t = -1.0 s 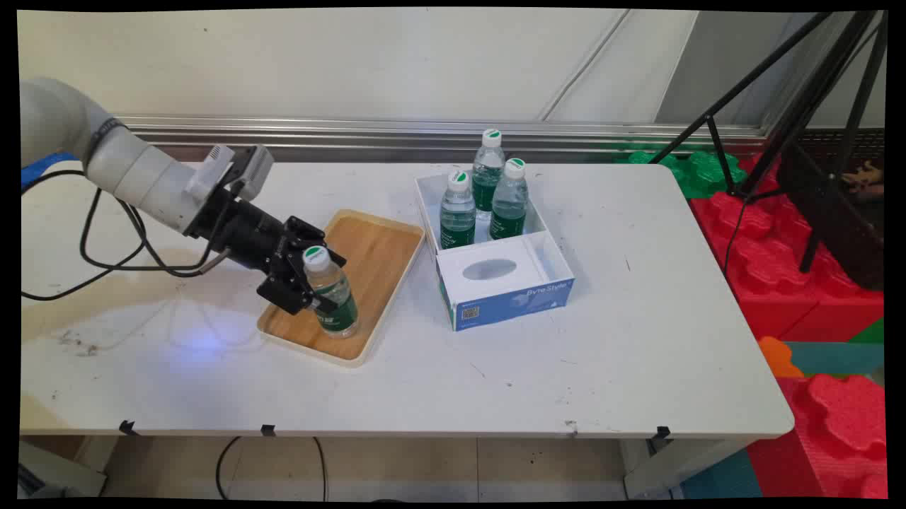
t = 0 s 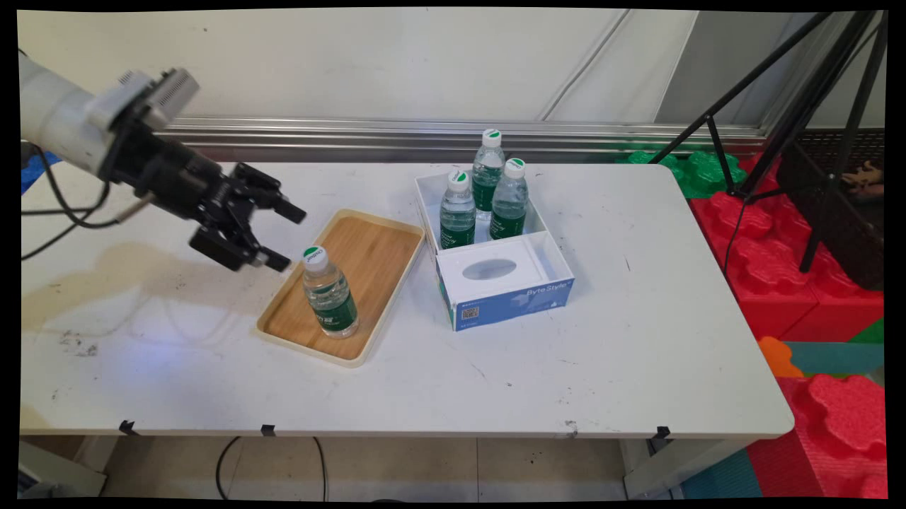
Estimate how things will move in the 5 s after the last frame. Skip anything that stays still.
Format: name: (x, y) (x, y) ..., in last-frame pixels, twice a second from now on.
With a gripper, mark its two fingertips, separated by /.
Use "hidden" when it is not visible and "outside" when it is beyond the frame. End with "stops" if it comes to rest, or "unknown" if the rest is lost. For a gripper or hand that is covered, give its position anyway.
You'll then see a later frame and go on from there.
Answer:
water bottle with green label: (457, 216) (457, 216) (457, 216) (457, 216) (457, 216) (457, 216) (457, 216) (457, 216) (458, 213) (460, 209) (454, 192)
black robot gripper: (287, 266)/(303, 218) (270, 242)/(287, 194) (253, 218)/(271, 171) (241, 195)/(260, 149) (312, 195)/(320, 152) (377, 198)/(376, 158) (420, 214)/(418, 178) (457, 226)/(454, 194) (470, 227)/(466, 195) (473, 224)/(468, 192) (466, 204)/(463, 173)

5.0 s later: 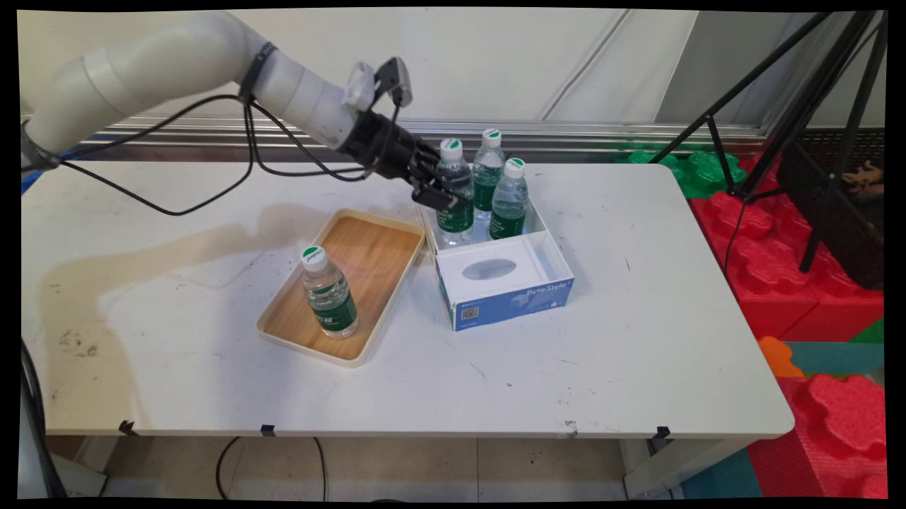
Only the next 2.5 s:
water bottle with green label: (454, 192) (437, 162) (403, 131) (378, 153) (353, 174) (330, 194)
black robot gripper: (466, 204)/(463, 173) (449, 172)/(447, 142) (415, 144)/(415, 115) (389, 165)/(390, 135) (364, 186)/(366, 155) (340, 205)/(343, 174)

